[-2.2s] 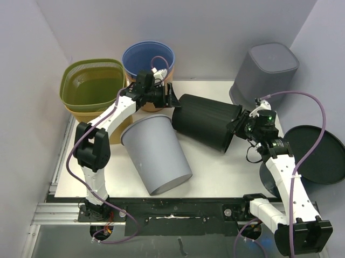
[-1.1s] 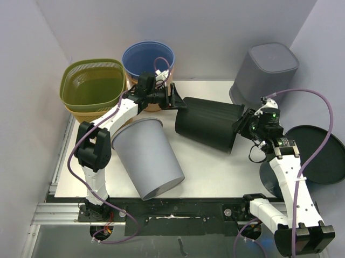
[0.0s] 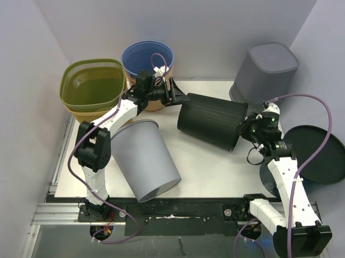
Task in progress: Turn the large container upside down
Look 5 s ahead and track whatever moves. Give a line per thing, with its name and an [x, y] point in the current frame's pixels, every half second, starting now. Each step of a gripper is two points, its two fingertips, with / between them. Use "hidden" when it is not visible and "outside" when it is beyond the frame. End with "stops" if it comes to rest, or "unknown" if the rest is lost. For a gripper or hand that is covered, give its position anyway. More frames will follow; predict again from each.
black ribbed bin: [212, 120] [207, 107] [200, 111] [217, 107] [225, 115] [219, 102] [215, 92] stops
light gray round bin: [145, 160] [148, 159] [151, 156] [153, 156] [154, 155] [153, 156] [151, 156] [152, 159] [156, 162] [173, 152] [190, 146]
robot's left gripper: [185, 102]/[190, 99] [190, 85]/[194, 83] [204, 92]/[207, 91] [217, 95]/[222, 96] [185, 83]/[194, 84] [142, 100]/[155, 100] [134, 109]/[149, 112] [140, 118]/[153, 122] [150, 124]/[152, 125] [169, 117]/[169, 118] [175, 115]/[177, 114]
robot's right gripper: [237, 128]/[239, 129] [228, 132]/[229, 133] [220, 133]/[224, 137] [225, 117]/[237, 125] [232, 112]/[248, 118] [223, 98]/[238, 105] [214, 93]/[229, 98] [230, 108]/[248, 116] [229, 108]/[247, 115] [232, 107]/[250, 115] [231, 113]/[249, 121]

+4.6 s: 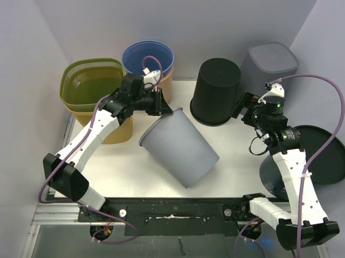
light gray round bin: [180, 147] [193, 146] [194, 144] [194, 140] [200, 134] [215, 128] [214, 132] [226, 133] [239, 132] [243, 132] [256, 125]
robot's left gripper: [172, 112]/[172, 112] [175, 115]/[179, 114] [169, 109]/[178, 110] [170, 124]/[176, 125] [169, 120]/[174, 121] [178, 131]/[184, 133] [182, 132]/[188, 134] [200, 127]/[205, 128] [210, 118]/[214, 119] [146, 83]/[152, 83] [143, 91]/[150, 91]
robot's right gripper: [232, 107]/[250, 115] [230, 118]/[247, 126] [225, 141]/[239, 152] [223, 145]/[227, 150] [230, 135]/[230, 135] [232, 110]/[232, 110] [206, 111]/[214, 116] [233, 95]/[251, 103] [236, 104]/[257, 110] [188, 122]/[206, 118] [210, 133]/[230, 133]

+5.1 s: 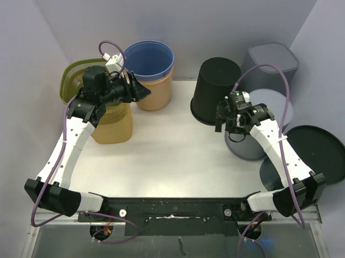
green mesh basket: [96, 94] [96, 94] [96, 94] [96, 94] [96, 94] [97, 92] [97, 89] stops
robot's left gripper: [143, 91]/[150, 91] [142, 92]/[149, 92] [139, 92]/[147, 92] [139, 92]/[147, 92] [139, 93]/[148, 92] [141, 88]/[151, 88] [146, 80]/[156, 80] [156, 71]/[167, 74] [163, 71]/[173, 75] [164, 68]/[174, 73] [162, 70]/[172, 76]
robot's right gripper: [219, 130]/[240, 132] [221, 127]/[242, 129] [241, 125]/[262, 132] [254, 121]/[274, 132] [253, 124]/[272, 135] [239, 114]/[258, 122] [234, 109]/[253, 116] [229, 109]/[248, 116] [229, 110]/[247, 116] [231, 115]/[250, 122] [230, 118]/[250, 123]

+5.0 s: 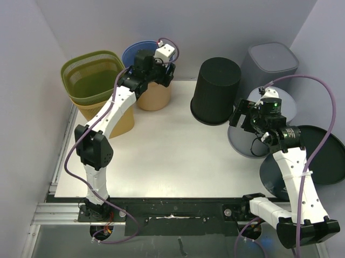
blue plastic bucket: [149, 72] [145, 74] [149, 80] [170, 96] [171, 107] [170, 108] [169, 103] [167, 93] [163, 95] [157, 101] [161, 109]
orange capybara bucket: [150, 80] [147, 82] [151, 88] [171, 104] [172, 115] [172, 117] [171, 112] [170, 102] [166, 102] [161, 108] [165, 115]
green mesh basket: [97, 87] [91, 89] [88, 90] stops
yellow mesh basket: [101, 101] [96, 102] [93, 103] stops
robot's left gripper: [163, 70]/[172, 76] [162, 71]/[165, 73] [165, 68]/[165, 69] [192, 95]/[192, 95] [190, 98]/[191, 99] [189, 101]/[189, 101] [189, 95]/[189, 95] [188, 85]/[188, 85] [181, 74]/[182, 74] [172, 83]/[172, 83] [172, 86]/[172, 86]
robot's right gripper: [230, 118]/[250, 123] [228, 119]/[247, 124] [224, 118]/[243, 123] [203, 103]/[218, 108] [192, 101]/[206, 106] [190, 106]/[203, 112] [190, 103]/[202, 108] [192, 118]/[206, 124] [197, 109]/[211, 114] [199, 108]/[214, 114] [202, 109]/[218, 115]

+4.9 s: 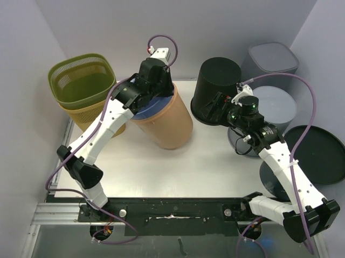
blue plastic bucket: [160, 108] [170, 115] [177, 129] [173, 136] [170, 139] [167, 141] [165, 141] [162, 140] [157, 135] [156, 134] [155, 132]
orange capybara bucket: [163, 114] [179, 120] [187, 133] [183, 138] [180, 139] [176, 141] [174, 141] [172, 139] [168, 134] stops
robot's left gripper: [172, 87]/[172, 87] [169, 102]/[170, 102] [168, 124]/[169, 124] [154, 128]/[154, 128] [144, 132]/[144, 132] [142, 133]/[142, 133] [141, 133]/[141, 133] [135, 131]/[135, 131] [131, 125]/[131, 125] stops
robot's right gripper: [201, 109]/[217, 115] [210, 100]/[227, 105] [191, 111]/[209, 112] [166, 124]/[186, 119] [153, 128]/[173, 121] [146, 131]/[165, 123] [146, 131]/[166, 124] [164, 130]/[184, 126] [164, 127]/[185, 121] [134, 119]/[155, 110] [137, 126]/[157, 118]

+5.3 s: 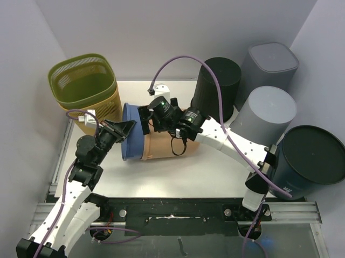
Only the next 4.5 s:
blue plastic bucket: [155, 132] [143, 117] [145, 91] [144, 81] [144, 80] [138, 69] [163, 73] [194, 82] [197, 102] [198, 123]
orange capybara bucket: [170, 133] [177, 128] [185, 131] [184, 135] [179, 139] [172, 141] [159, 150] [144, 161] [137, 168] [131, 175]
robot's left gripper: [133, 120]/[134, 120] [134, 102]/[134, 102] [128, 75]/[128, 75] [134, 78]/[134, 78] [133, 78]/[133, 78] [121, 68]/[121, 68] [137, 56]/[137, 56] [171, 74]/[171, 74] [184, 91]/[184, 91] [185, 106]/[185, 106]
robot's right gripper: [145, 125]/[166, 119] [160, 115]/[182, 112] [180, 124]/[201, 123] [186, 123]/[207, 123] [189, 118]/[210, 119] [187, 114]/[208, 116] [205, 104]/[226, 107] [222, 93]/[244, 98] [221, 97]/[244, 101] [220, 103]/[243, 107]

